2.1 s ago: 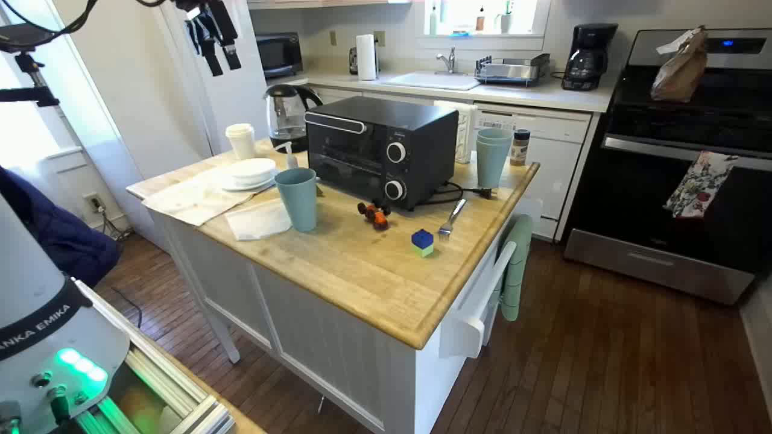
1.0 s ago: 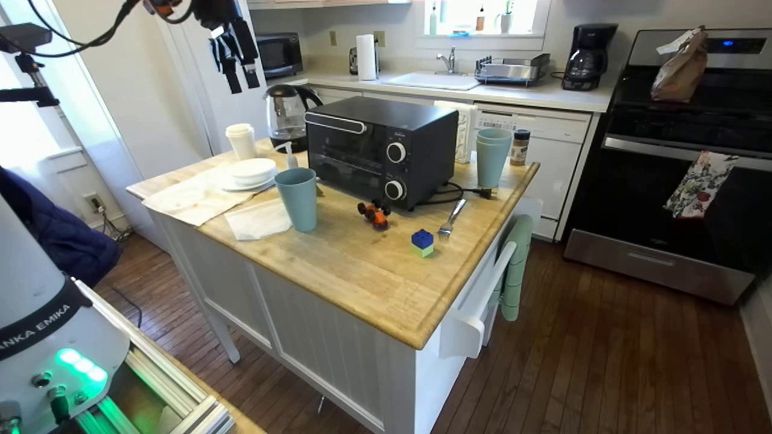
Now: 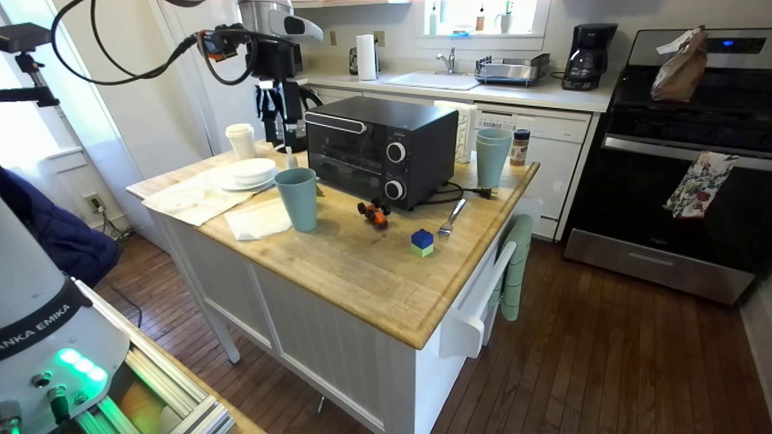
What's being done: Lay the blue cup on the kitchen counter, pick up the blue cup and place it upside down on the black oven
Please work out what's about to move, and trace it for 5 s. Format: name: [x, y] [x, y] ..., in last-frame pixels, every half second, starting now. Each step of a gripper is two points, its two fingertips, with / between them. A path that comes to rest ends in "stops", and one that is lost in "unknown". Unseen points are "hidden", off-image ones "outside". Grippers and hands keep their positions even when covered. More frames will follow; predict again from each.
light blue plastic cup: [298, 199] [298, 199] [298, 199] [298, 199] [298, 199] [299, 199] [304, 199] [306, 201] [309, 203] [311, 205] [314, 207]
gripper: [289, 145]/[272, 141] [303, 163]/[285, 156] [305, 176]/[288, 168] [312, 191]/[293, 175] [314, 197]/[294, 180] [331, 206]/[309, 190] [337, 212]/[316, 197] [339, 227]/[320, 212] [341, 235]/[324, 218] [329, 240]/[322, 217] [333, 242]/[331, 217]

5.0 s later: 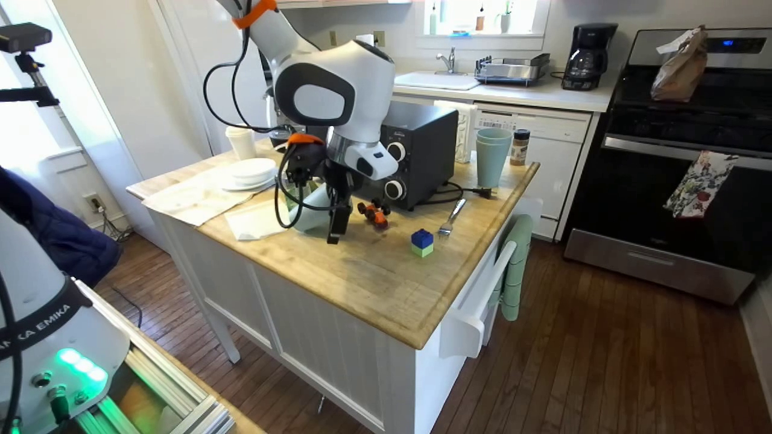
light blue plastic cup: [314, 207] [303, 216] [303, 218] [304, 219] [304, 219] [304, 219] [304, 219] [304, 219] [308, 216] [314, 212] [319, 206]
gripper: [333, 242]/[331, 217] [324, 241]/[332, 215] [334, 240]/[344, 214] [334, 212]/[343, 189] [313, 201]/[325, 183] [291, 211]/[306, 194] [286, 220]/[299, 201] [286, 226]/[298, 205] [287, 235]/[298, 214] [295, 235]/[303, 218] [305, 222]/[313, 205]

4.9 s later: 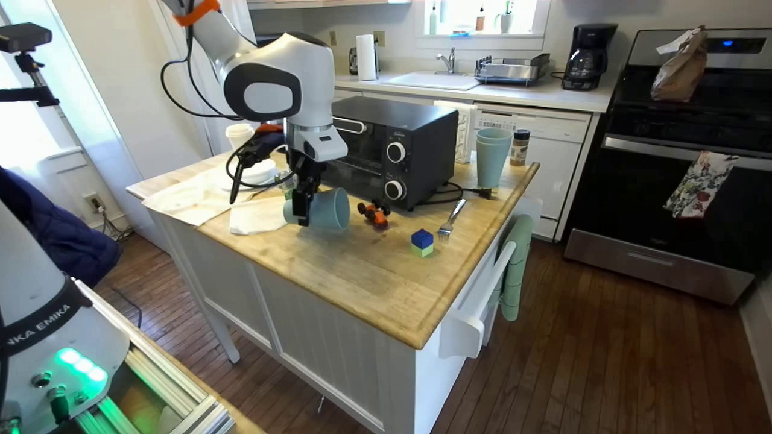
light blue plastic cup: [318, 209] [320, 186] [322, 163] [324, 164] [330, 156] [335, 135] [344, 112] [346, 106] [347, 97] [347, 87] [349, 81]
gripper: [305, 225]/[312, 207] [298, 196]/[308, 179] [302, 170]/[316, 153] [304, 171]/[319, 155] [309, 162]/[326, 145] [308, 137]/[329, 121] [321, 112]/[344, 98] [325, 103]/[349, 90] [328, 95]/[353, 82] [325, 74]/[352, 65] [331, 72]/[358, 66]

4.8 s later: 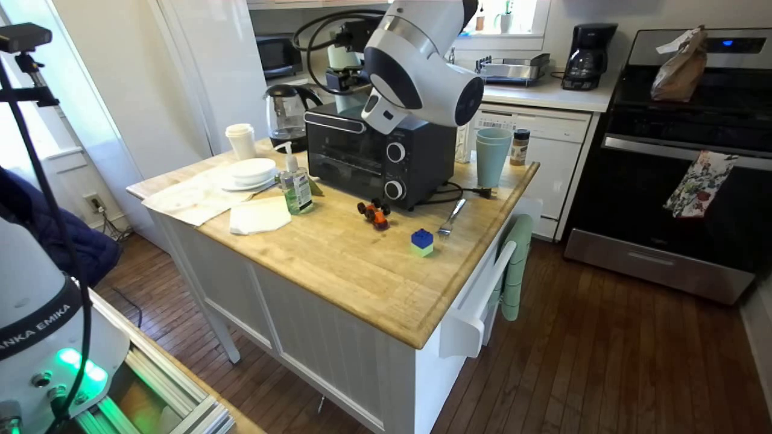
light blue plastic cup: [347, 81] [351, 82] [354, 83] [357, 85] [362, 87] stops
gripper: [329, 72]/[356, 65] [335, 69]/[361, 64] [340, 74]/[365, 68] [340, 76]/[365, 70] [342, 77]/[368, 70] [343, 78]/[374, 70] [344, 71]/[373, 59] [340, 61]/[365, 40] [340, 56]/[356, 27] [349, 68]/[350, 33] [365, 73]/[351, 37]

